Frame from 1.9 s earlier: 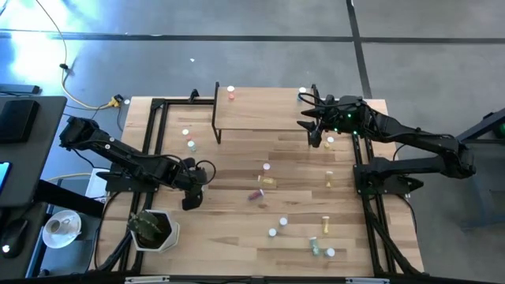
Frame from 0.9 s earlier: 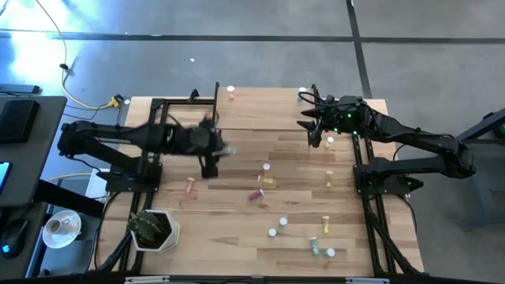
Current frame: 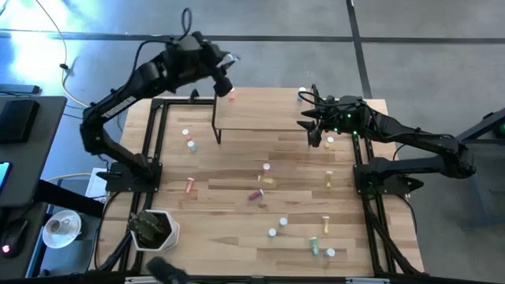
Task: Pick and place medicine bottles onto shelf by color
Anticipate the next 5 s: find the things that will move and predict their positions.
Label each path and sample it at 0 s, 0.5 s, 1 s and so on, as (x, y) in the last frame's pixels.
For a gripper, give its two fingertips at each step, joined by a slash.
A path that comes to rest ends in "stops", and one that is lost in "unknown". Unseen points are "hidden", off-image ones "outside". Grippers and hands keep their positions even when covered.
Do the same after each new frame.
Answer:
robot's left gripper: (231, 56)/(235, 62) (247, 78)/(249, 84) (251, 78)/(253, 85) (248, 81)/(250, 87) (251, 90)/(253, 95) (252, 90)/(253, 95) (251, 91)/(253, 95) (252, 91)/(253, 96) (252, 88)/(255, 96) (253, 87)/(256, 95) (256, 79)/(259, 87)

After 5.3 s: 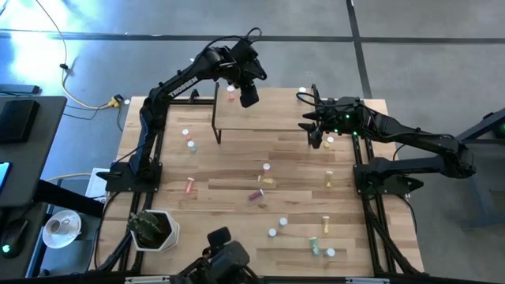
robot's left gripper: (253, 86)/(256, 94) (271, 116)/(272, 125) (282, 155)/(281, 163) (282, 177)/(280, 186) (272, 173)/(271, 183) (263, 173)/(262, 182) (262, 168)/(262, 177) (249, 164)/(249, 173) (246, 159)/(245, 169) (244, 166)/(243, 175) (244, 169)/(243, 179)
robot's right gripper: (298, 124)/(302, 117) (301, 128)/(305, 121) (314, 128)/(318, 121) (326, 131)/(331, 124) (333, 128)/(340, 123) (340, 129)/(348, 125) (345, 127)/(353, 124) (346, 121)/(355, 118) (341, 126)/(349, 124) (336, 128)/(343, 127) (338, 131)/(345, 133)

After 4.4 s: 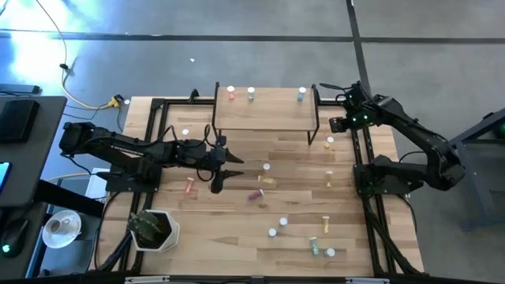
robot's right gripper: (336, 129)/(343, 128) (338, 125)/(345, 127) (336, 135)/(342, 138) (330, 133)/(338, 135) (329, 135)/(336, 137) (328, 137)/(336, 139) (325, 140)/(333, 142) (328, 141)/(333, 142) (332, 138)/(337, 139) (336, 120)/(341, 120) (343, 90)/(348, 90)

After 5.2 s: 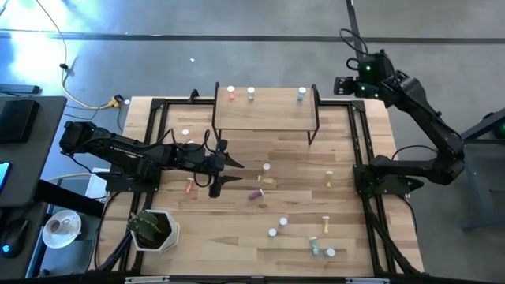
yellow medicine bottle: hidden (330, 74) (309, 73) (293, 66) hidden hidden hidden hidden hidden hidden hidden
robot's right gripper: (341, 84)/(346, 84) (329, 75)/(334, 75) (307, 74)/(311, 73) (293, 67)/(297, 66) (283, 76)/(288, 74) (277, 92)/(281, 89) (274, 99)/(278, 96) stops

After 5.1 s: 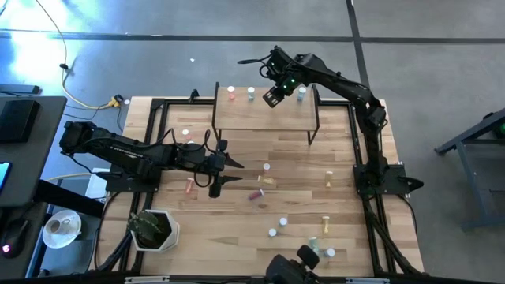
robot's left gripper: (244, 169)/(243, 179) (244, 169)/(243, 179) (244, 169)/(243, 179) (244, 168)/(243, 179) (245, 161)/(244, 171) (245, 148)/(246, 158) (246, 143)/(248, 153) (246, 143)/(248, 153) (246, 143)/(248, 153) (245, 140)/(247, 150) (242, 144)/(244, 154)
robot's right gripper: (274, 98)/(277, 95) (275, 99)/(279, 96) (277, 93)/(281, 90) (285, 92)/(288, 89) (281, 105)/(284, 102) (268, 138)/(269, 134) (257, 149)/(258, 145) (257, 153)/(257, 149) (251, 151)/(251, 146) (255, 141)/(256, 136) (267, 102)/(270, 98)

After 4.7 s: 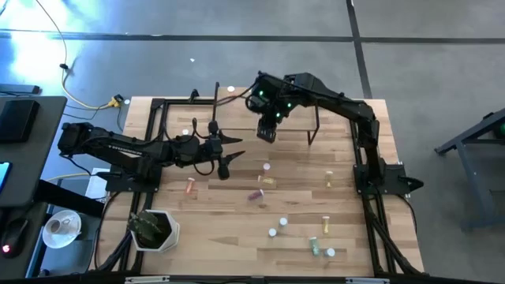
robot's right gripper: (259, 128)/(261, 124) (273, 84)/(276, 82) (276, 94)/(280, 91) (272, 97)/(276, 94) (274, 97)/(278, 94) (273, 96)/(277, 94) (273, 96)/(277, 94) (273, 97)/(277, 93) (271, 96)/(277, 91) (272, 86)/(278, 82) (271, 87)/(276, 81)

